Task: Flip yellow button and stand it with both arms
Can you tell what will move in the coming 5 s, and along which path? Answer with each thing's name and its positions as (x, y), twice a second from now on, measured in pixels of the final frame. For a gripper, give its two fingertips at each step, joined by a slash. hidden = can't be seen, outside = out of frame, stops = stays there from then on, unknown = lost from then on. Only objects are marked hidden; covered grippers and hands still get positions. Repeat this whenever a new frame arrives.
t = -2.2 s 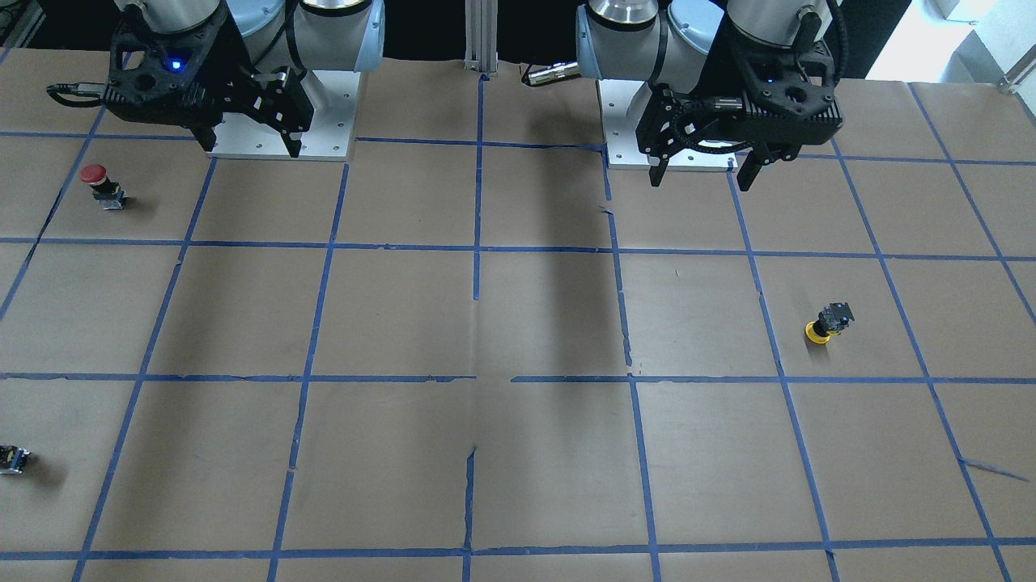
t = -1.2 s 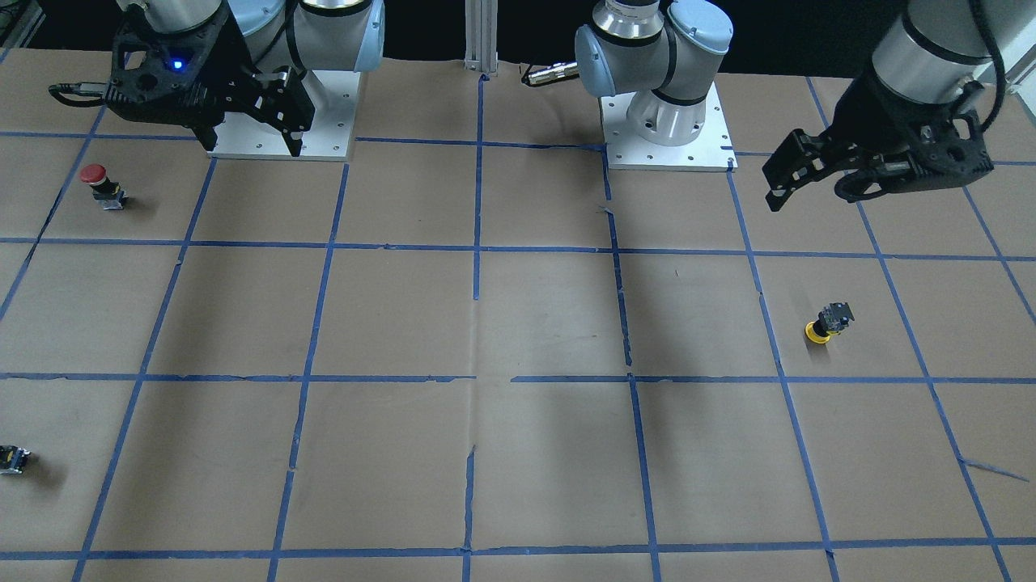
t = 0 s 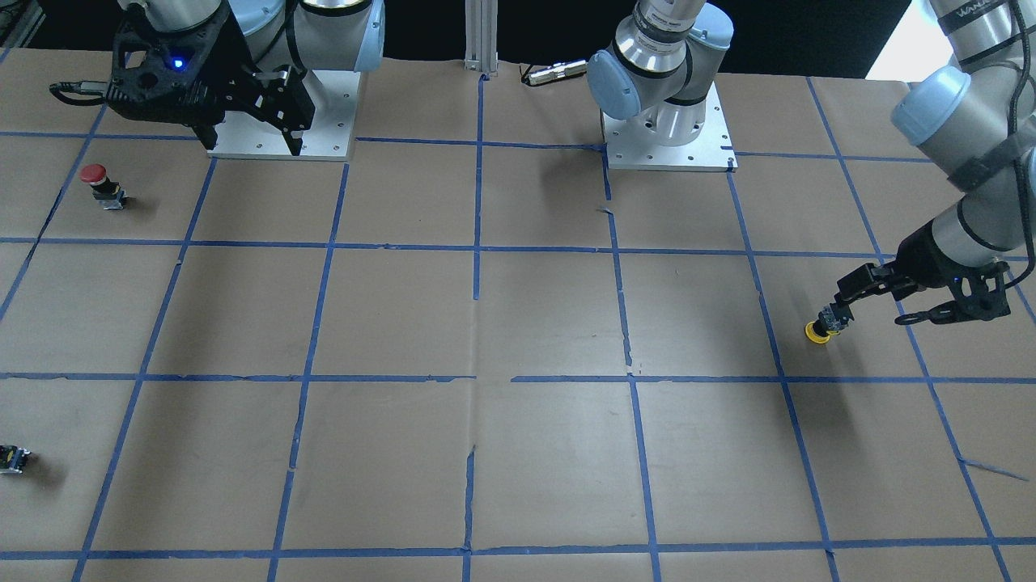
yellow push button: (829, 323) (829, 323) (829, 323) (829, 323) (829, 323) (829, 323) (744, 302) (634, 275) (532, 248) (480, 226) (456, 212)
robot's left gripper: (890, 295)/(838, 301) (871, 311)/(822, 314) (862, 322)/(818, 323) (850, 321)/(813, 321) (845, 318)/(811, 317) (841, 318)/(823, 318) (782, 308)/(766, 304) (646, 285)/(630, 273) (548, 244)/(536, 225) (487, 220)/(474, 199) (458, 198)/(444, 177)
robot's right gripper: (293, 150)/(216, 145) (293, 150)/(216, 145) (293, 150)/(216, 145) (296, 153)/(220, 148) (292, 157)/(216, 152) (275, 160)/(201, 147) (274, 159)/(214, 129) (304, 164)/(259, 130) (307, 179)/(284, 138) (328, 200)/(314, 153) (366, 234)/(352, 185)

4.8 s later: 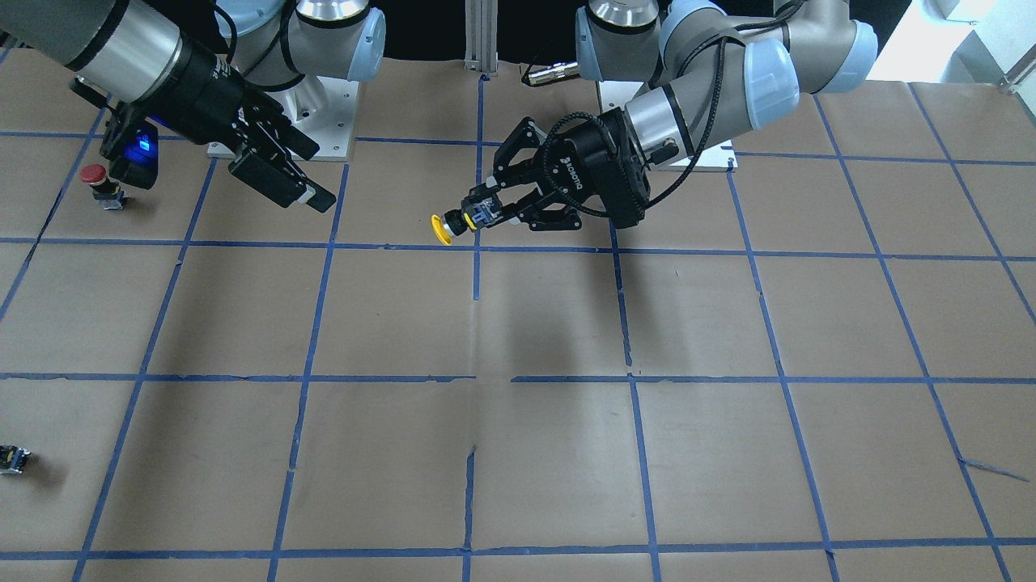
yellow push button: (465, 218) (444, 204) (427, 194) (419, 195) (416, 193) (412, 190) stops
robot's left gripper: (466, 206)/(452, 185) (453, 192)/(439, 171) (445, 192)/(431, 171) (433, 196)/(418, 174) (426, 196)/(410, 175) (424, 187)/(408, 165) stops
robot's right gripper: (352, 223)/(338, 175) (374, 236)/(359, 187) (392, 233)/(378, 184) (404, 229)/(390, 181) (414, 223)/(400, 181) (401, 224)/(388, 182) (400, 216)/(386, 174) (400, 210)/(387, 169) (399, 205)/(388, 171) (399, 201)/(392, 176) (400, 198)/(394, 178)

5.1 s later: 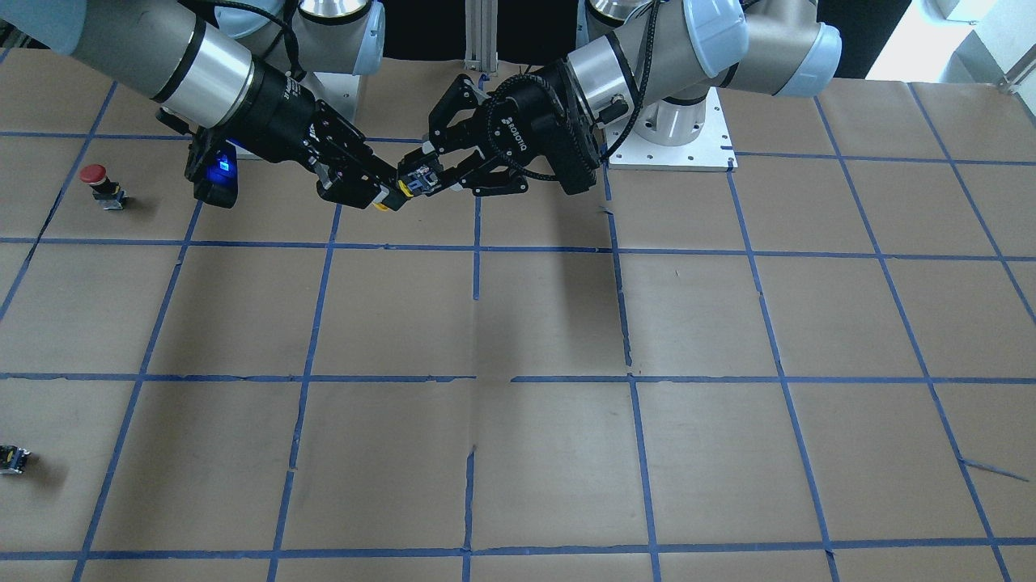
yellow push button: (408, 186) (409, 183) (409, 180) (391, 187) (363, 198) (229, 213) (114, 219) (11, 223) (0, 255) hidden hidden
robot's left gripper: (423, 186)/(406, 165) (423, 187)/(407, 166) (426, 188)/(406, 162) (446, 194)/(401, 139) (456, 199)/(405, 146) (489, 193)/(422, 156) (588, 169)/(513, 158) (677, 162)/(598, 150) (754, 193)/(670, 186) (765, 206)/(679, 200) (768, 209)/(681, 203)
robot's right gripper: (400, 198)/(394, 178) (399, 199)/(393, 179) (400, 198)/(394, 179) (399, 198)/(394, 180) (357, 214)/(350, 199) (234, 231)/(219, 220) (104, 208)/(83, 199) (6, 233)/outside outside outside outside

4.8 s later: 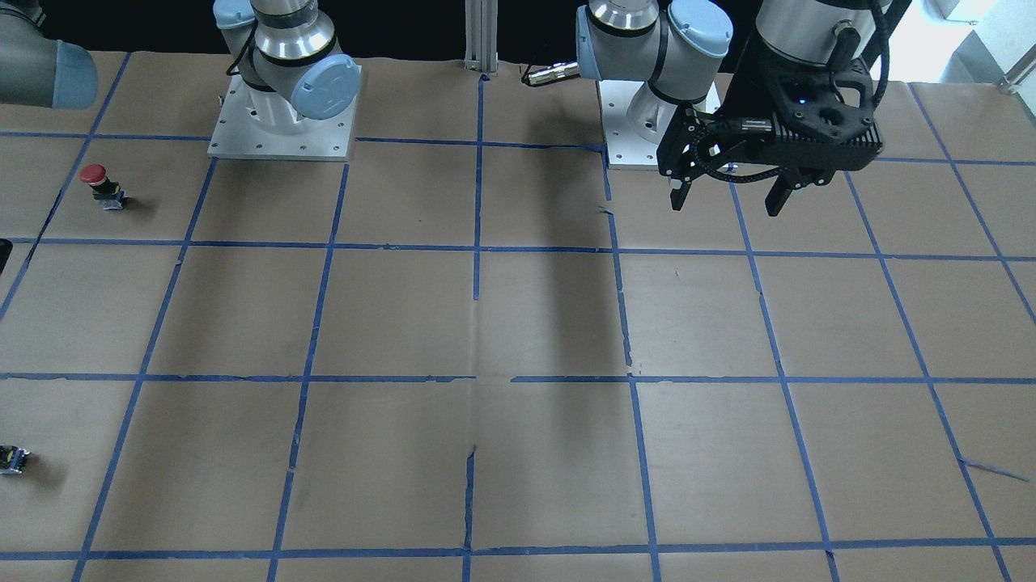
yellow push button: hidden hidden hidden (7, 315) (11, 319) (20, 327) (28, 333) (32, 334) (36, 335) (40, 336) (45, 335)
robot's right gripper: outside outside outside (10, 320)/outside (11, 324)/outside (25, 339)/(2, 335) (38, 337)/(14, 334) (41, 337)/(18, 334) (44, 338)/(21, 335) stops

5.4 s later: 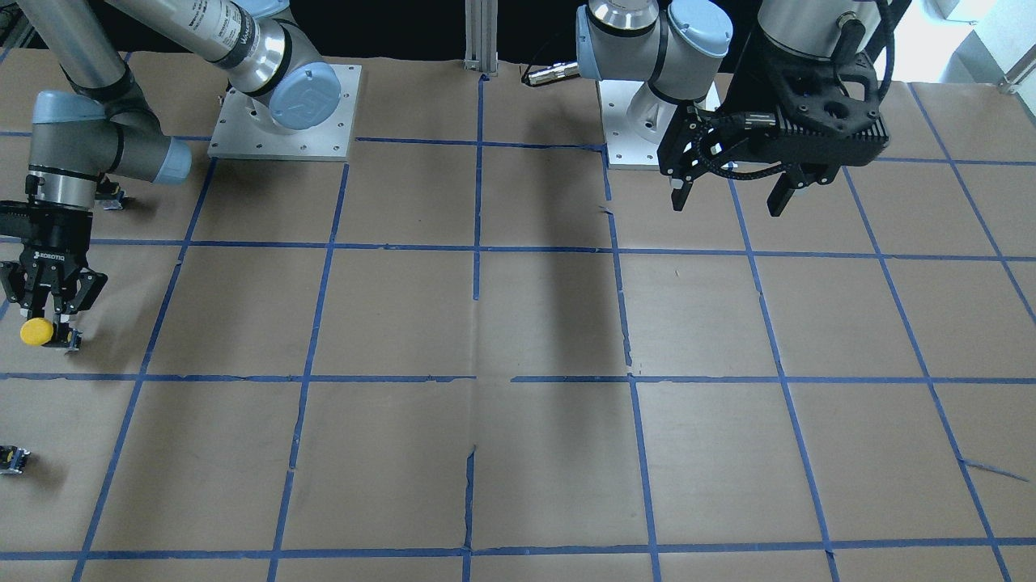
robot's right gripper: (56, 337)/(34, 334) (62, 335)/(28, 330) (65, 333)/(22, 325) (67, 327)/(13, 310) (69, 331)/(15, 311) (73, 335)/(18, 315) (59, 320)/(2, 300) (40, 310)/outside (9, 285)/outside (10, 265)/outside (90, 224)/(10, 209)

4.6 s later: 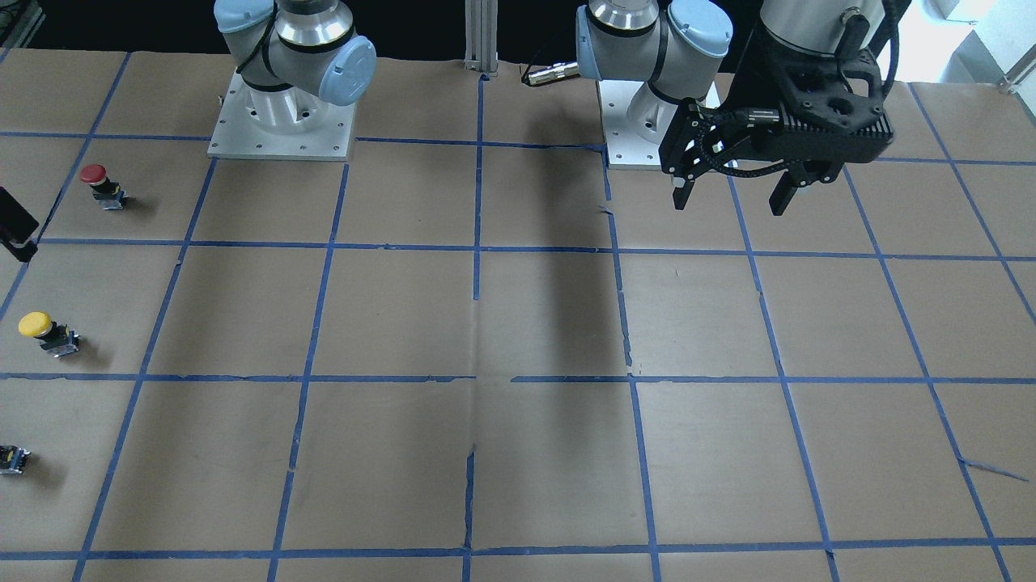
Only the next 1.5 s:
robot's right gripper: (27, 256)/outside (122, 216)/(41, 204) (233, 195)/(153, 188) (249, 174)/(172, 163)

